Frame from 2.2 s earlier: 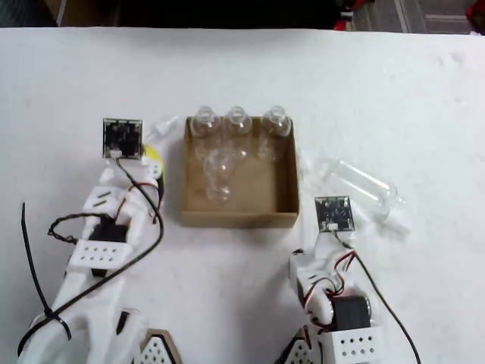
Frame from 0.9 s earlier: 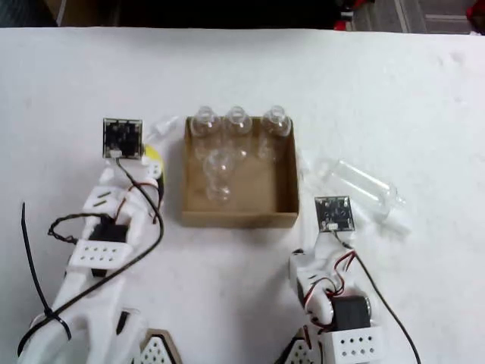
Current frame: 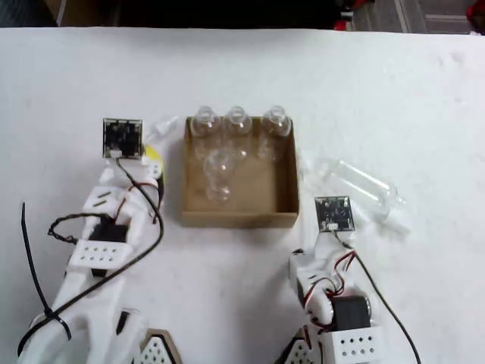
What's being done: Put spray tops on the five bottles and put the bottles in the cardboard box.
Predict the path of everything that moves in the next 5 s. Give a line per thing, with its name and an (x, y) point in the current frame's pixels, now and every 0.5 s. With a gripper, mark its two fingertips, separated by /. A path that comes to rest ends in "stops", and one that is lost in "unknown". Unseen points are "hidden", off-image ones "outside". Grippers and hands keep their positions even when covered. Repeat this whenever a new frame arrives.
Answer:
left gripper: (141, 143)/(148, 144) (92, 145)/(101, 145) (132, 142)/(139, 143) (139, 143)/(145, 143) (139, 146)/(146, 146) (141, 144)/(148, 145) stops
right gripper: (299, 249)/(305, 251) (299, 249)/(305, 251) (280, 239)/(287, 240) (305, 212)/(311, 215) (382, 201)/(386, 207) (391, 205)/(395, 211) (387, 201)/(393, 208) (386, 196)/(394, 204) (390, 195)/(397, 209) (393, 195)/(400, 214) (392, 197)/(399, 216)

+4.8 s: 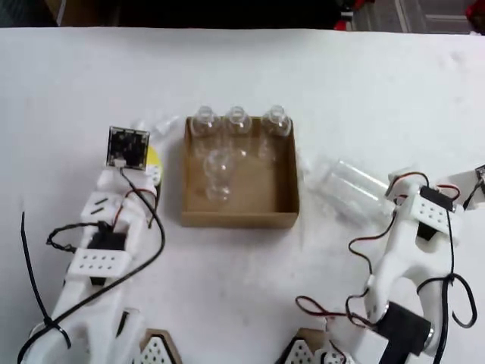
clear plastic bottle: (362, 188) (360, 185) (358, 177) (358, 176) (357, 176) (356, 176) (356, 175) (355, 172) (358, 171) (358, 171) (327, 167)
left gripper: (142, 143)/(150, 145) (142, 143)/(150, 145) (142, 143)/(150, 145) (142, 143)/(150, 145) (142, 143)/(150, 145) (142, 143)/(150, 145) (142, 143)/(150, 145) (142, 143)/(150, 145) (142, 143)/(150, 145) (142, 143)/(150, 145) (141, 149)/(161, 149)
right gripper: (394, 197)/(400, 216) (390, 196)/(396, 216) (386, 192)/(394, 212) (380, 192)/(397, 204) (377, 195)/(399, 195) (377, 200)/(398, 190) (374, 203)/(395, 190) (371, 203)/(386, 192) (371, 201)/(383, 192) (371, 201)/(383, 192) (341, 196)/(353, 186)

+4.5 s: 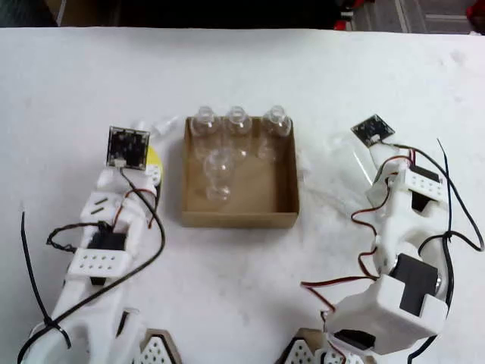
clear plastic bottle: (358, 171) (327, 167) (297, 164) (241, 180) (214, 201) (214, 202) (217, 202) (230, 197) (245, 190) (266, 181) (266, 179)
left gripper: (142, 143)/(150, 145) (141, 149)/(161, 149) (140, 155)/(172, 153) (151, 168)/(200, 172) (156, 171)/(205, 175) (160, 168)/(208, 172) (161, 168)/(209, 173) (161, 168)/(209, 174) (149, 166)/(196, 169) (112, 162)/(151, 156) (106, 160)/(139, 152)
right gripper: (371, 201)/(383, 192) (341, 196)/(353, 186) (311, 190)/(322, 180) (261, 200)/(270, 187) (234, 215)/(240, 202) (235, 217)/(241, 203) (237, 218)/(244, 203) (249, 216)/(257, 202) (261, 213)/(271, 200) (273, 192)/(286, 181) (267, 179)/(280, 171)

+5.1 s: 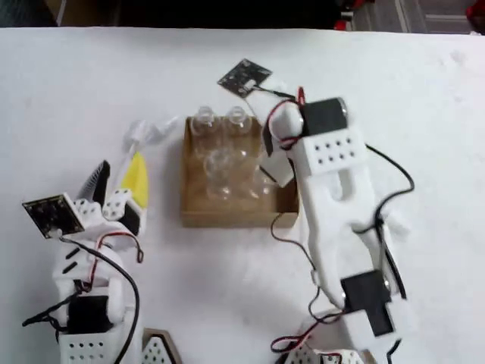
clear plastic bottle: (265, 179) (266, 183) stops
left gripper: (106, 160)/(139, 152) (106, 160)/(139, 151) (106, 160)/(139, 151) (106, 160)/(139, 151) (110, 159)/(142, 152) (114, 159)/(146, 152) (121, 157)/(155, 154) (129, 155)/(165, 155) (84, 133)/(126, 138) (71, 125)/(95, 124) (92, 123)/(116, 120)
right gripper: (264, 177)/(278, 170) (265, 180)/(279, 173) (265, 183)/(279, 175) (265, 186)/(280, 178) (308, 187)/(328, 183) (351, 189)/(376, 189) (356, 200)/(379, 202) (350, 213)/(371, 217) (348, 214)/(368, 218) stops

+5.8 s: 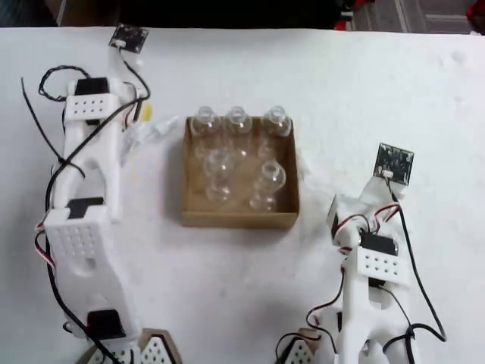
white spray top with tube: (130, 142) (129, 143) (127, 144) (129, 145) (133, 147) (127, 149) (114, 151) (104, 151) (100, 149) (95, 147) (92, 155)
white spray top with tube: (159, 130) (161, 131) (164, 132) (165, 134) (166, 139) stops
left gripper: (125, 120)/(149, 115) (127, 124)/(146, 123) (128, 129)/(144, 130) (131, 132)/(145, 136) (135, 133)/(148, 139) (123, 137)/(136, 142) (101, 142)/(115, 145) (87, 144)/(103, 145) (86, 141)/(106, 141) (85, 138)/(108, 137) (86, 149)/(107, 154)

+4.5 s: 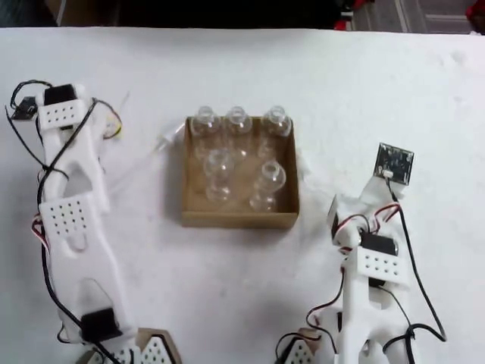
white spray top with tube: (95, 147) (92, 155) (79, 160) (79, 160) (79, 162) (78, 165) (78, 167) (73, 157) (58, 126) (72, 116) (92, 111)
white spray top with tube: (167, 140) (167, 140) (167, 140) (167, 140) (170, 142) (173, 144) stops
left gripper: (85, 138)/(108, 137) (86, 149)/(107, 154) (57, 150)/(75, 150) (67, 149)/(82, 145) (69, 154)/(83, 151) (71, 160)/(85, 158) (73, 165)/(86, 165) (66, 154)/(79, 154) (47, 122)/(59, 119) (61, 108)/(76, 106) (84, 99)/(103, 99)

